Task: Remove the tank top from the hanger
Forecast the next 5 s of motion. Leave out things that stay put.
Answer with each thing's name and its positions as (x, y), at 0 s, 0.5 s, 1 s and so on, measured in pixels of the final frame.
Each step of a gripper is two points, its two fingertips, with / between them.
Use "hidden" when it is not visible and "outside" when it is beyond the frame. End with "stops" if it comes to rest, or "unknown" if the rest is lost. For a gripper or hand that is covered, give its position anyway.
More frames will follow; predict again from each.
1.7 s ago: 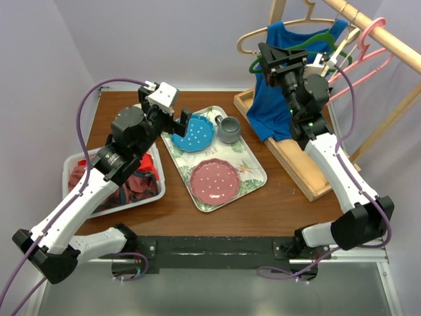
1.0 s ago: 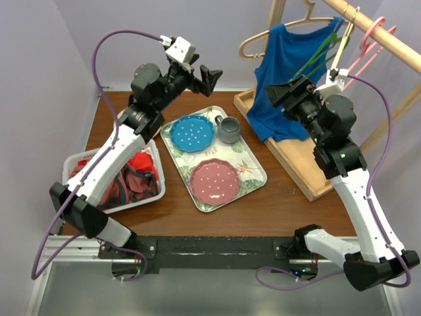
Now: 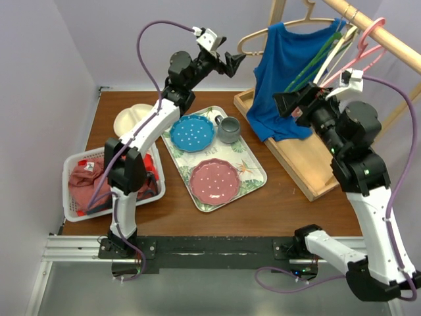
blue tank top: (289, 79) (289, 79) (288, 79) (289, 83) (288, 80) (288, 79) (287, 77) (277, 77) (265, 82) (255, 91) (248, 102)
beige plastic hanger: (299, 33) (299, 33) (301, 34) (306, 37) (304, 34) (303, 33) (301, 31) (285, 34) (267, 43) (256, 54) (252, 63)
robot's left gripper: (226, 39)/(245, 54) (241, 45)/(249, 53) (257, 56)/(260, 61) (268, 51)/(268, 52) (268, 50)/(268, 51) (268, 44)/(269, 44) (265, 45)/(265, 46) (254, 48)/(255, 49) (228, 59)/(228, 60) (211, 73)/(212, 74) (207, 83)/(207, 84)
robot's right gripper: (276, 94)/(297, 99) (275, 106)/(293, 107) (279, 108)/(297, 108) (283, 111)/(301, 109) (283, 112)/(301, 110) (284, 110)/(302, 109) (281, 106)/(299, 106) (278, 104)/(295, 105) (269, 77)/(288, 80) (264, 41)/(283, 43) (258, 42)/(275, 42)

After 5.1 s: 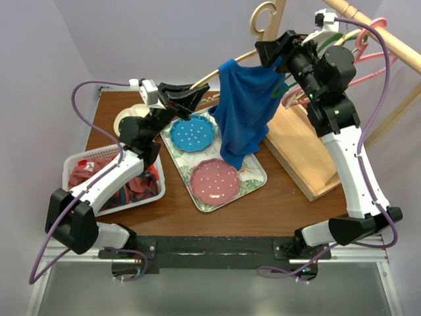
blue tank top: (247, 105) (247, 105) (247, 107) (244, 110) (239, 114) (239, 115) (239, 115) (238, 118) (228, 116) (228, 117) (226, 121)
beige plastic hanger: (252, 66) (253, 67) (252, 71) (246, 74) (235, 79) (234, 80) (234, 80) (234, 85) (250, 78) (248, 74) (235, 57)
robot's left gripper: (207, 83)/(207, 84) (207, 85)/(208, 86) (205, 84)/(207, 87) (171, 84)/(185, 95) (199, 90)/(208, 95) (204, 87)/(216, 90) (197, 87)/(211, 89) (215, 90)/(216, 90) (186, 87)/(186, 87) (184, 91)/(184, 91) (192, 92)/(192, 92)
robot's right gripper: (258, 42)/(275, 42) (259, 42)/(268, 42) (256, 48)/(257, 48) (256, 50)/(259, 50) (242, 57)/(244, 57) (243, 60)/(245, 59) (243, 60)/(246, 59) (241, 65)/(243, 65) (259, 60)/(262, 60) (266, 56)/(268, 57) (252, 41)/(253, 42)

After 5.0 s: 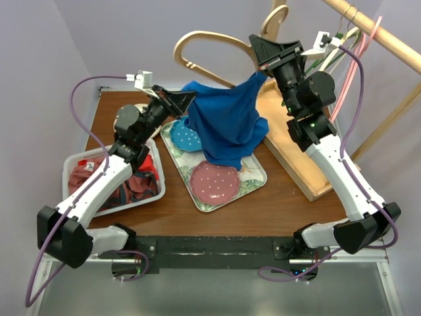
blue tank top: (226, 121) (225, 133) (182, 109) (95, 101) (98, 151) (120, 177) (120, 180) stops
beige plastic hanger: (234, 56) (232, 53) (233, 90) (235, 119) (235, 136) (237, 145) stops
robot's left gripper: (194, 92)/(194, 92) (203, 86)/(203, 86) (164, 44)/(164, 44) (58, 14)/(58, 14) (100, 94)/(100, 94) (115, 169)/(121, 164) (76, 154)/(88, 136) (73, 162)/(85, 146) (79, 159)/(87, 149) (74, 153)/(74, 153) (87, 191)/(87, 191)
robot's right gripper: (253, 37)/(254, 38) (252, 34)/(253, 35) (251, 71)/(252, 70) (247, 96)/(249, 95) (242, 108)/(244, 107) (243, 119)/(245, 118) (241, 121)/(243, 120) stops

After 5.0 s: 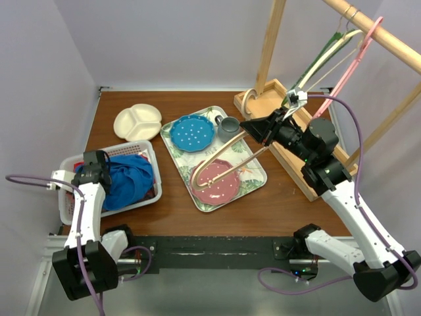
beige plastic hanger: (236, 148) (237, 148) (237, 142) (235, 133) (234, 115) (234, 101) (231, 91) (239, 76) (266, 61) (293, 53) (298, 50)
robot's left gripper: (91, 194)/(91, 194) (84, 197)/(86, 173) (74, 160)/(83, 136) (150, 124)/(161, 123) (181, 120)/(189, 130) (184, 119)/(191, 125) (190, 117)/(190, 118) (193, 103)/(193, 103) (225, 84)/(226, 85) (256, 77)/(257, 78) (255, 78)/(255, 78)
robot's right gripper: (242, 123)/(244, 122) (245, 124)/(246, 123) (242, 119)/(244, 118) (241, 112)/(243, 111) (236, 95)/(238, 94) (238, 79)/(241, 78) (237, 74)/(239, 74) (228, 102)/(247, 91) (234, 160)/(244, 144) (239, 172)/(246, 156) (240, 173)/(248, 157)

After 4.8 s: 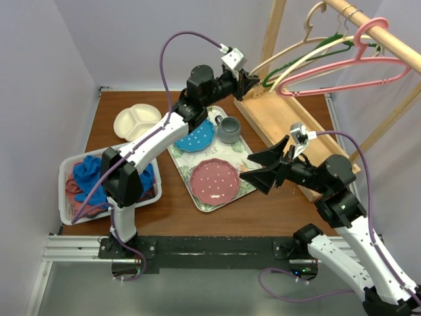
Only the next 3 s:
beige plastic hanger: (301, 56) (291, 38) (306, 38) (309, 43) stops
robot's left gripper: (258, 78)/(259, 78) (252, 69)/(253, 70) (267, 65)/(267, 65) (258, 66)/(273, 80) (209, 85)/(230, 101) (178, 133)/(196, 151) (176, 138)/(193, 155)
robot's right gripper: (240, 173)/(247, 156) (240, 173)/(247, 157) (241, 172)/(249, 157) (240, 169)/(250, 154) (246, 154)/(263, 146) (254, 146)/(273, 141) (255, 148)/(274, 143)

